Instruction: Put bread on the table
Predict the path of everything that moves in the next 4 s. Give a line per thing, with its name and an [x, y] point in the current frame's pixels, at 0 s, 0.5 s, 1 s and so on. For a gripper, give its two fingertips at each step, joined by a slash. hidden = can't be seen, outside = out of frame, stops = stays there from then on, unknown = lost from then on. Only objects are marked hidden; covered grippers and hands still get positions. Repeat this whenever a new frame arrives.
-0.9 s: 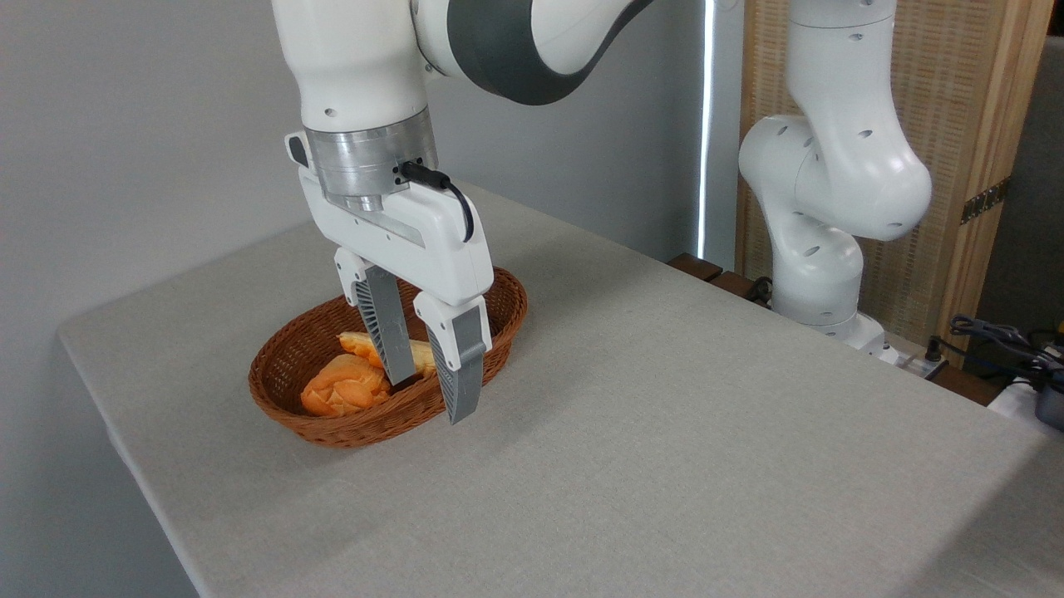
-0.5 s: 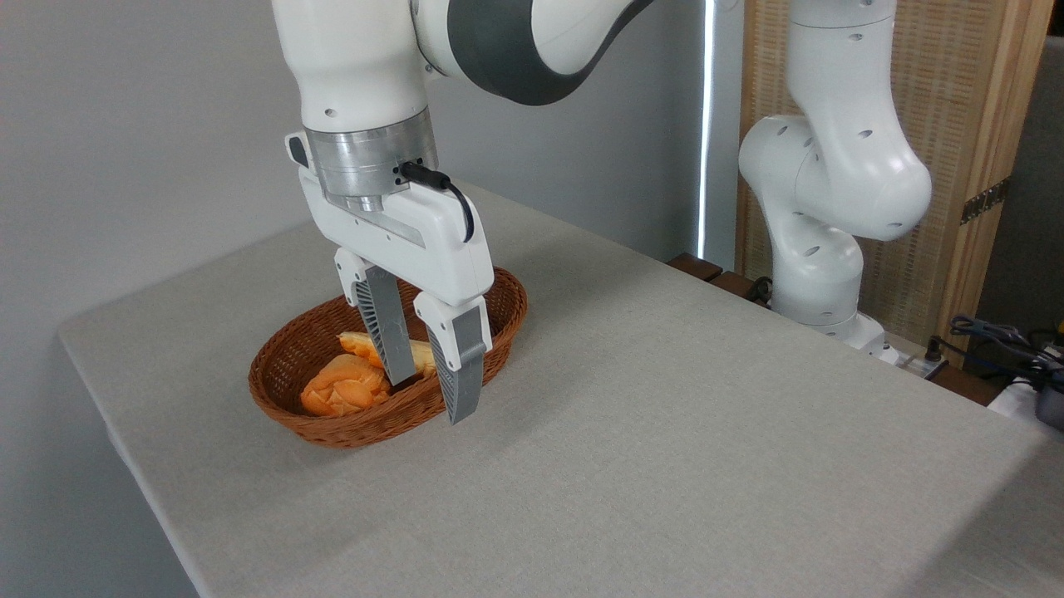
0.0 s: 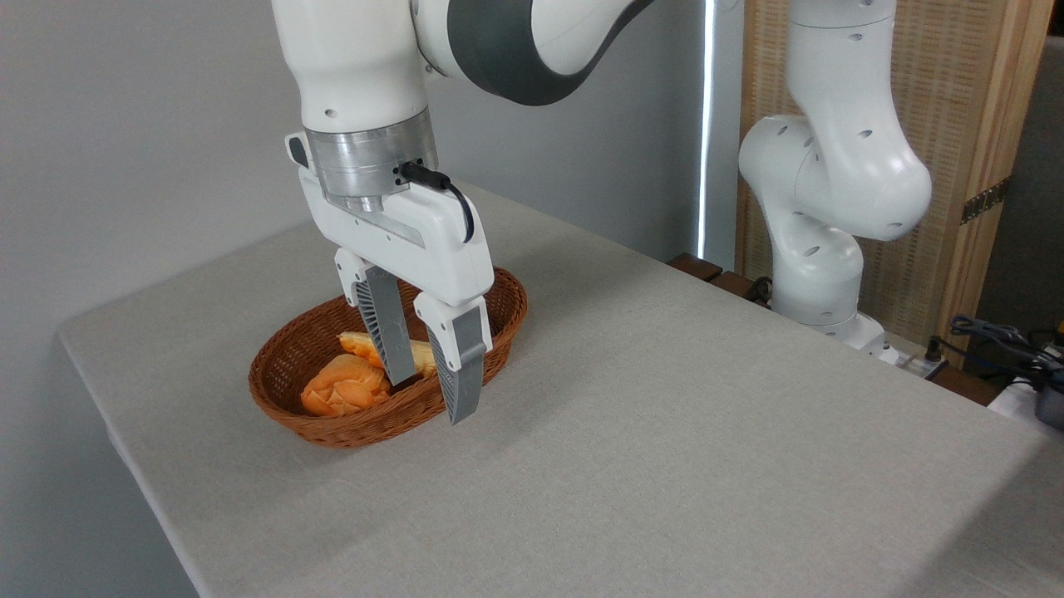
long yellow-orange bread: [402, 354] [402, 354] [402, 354] [401, 351] [399, 344] [397, 337] [417, 348] [471, 388] [525, 429]
white robot gripper with gray fingers: [401, 380]/[460, 417] [384, 355]/[434, 399] [365, 336]/[403, 369] [355, 323]/[384, 348] [358, 322]/[382, 344] [361, 321]/[381, 339] [385, 338]/[403, 354] [440, 382]/[460, 399] [495, 425]/[517, 445]

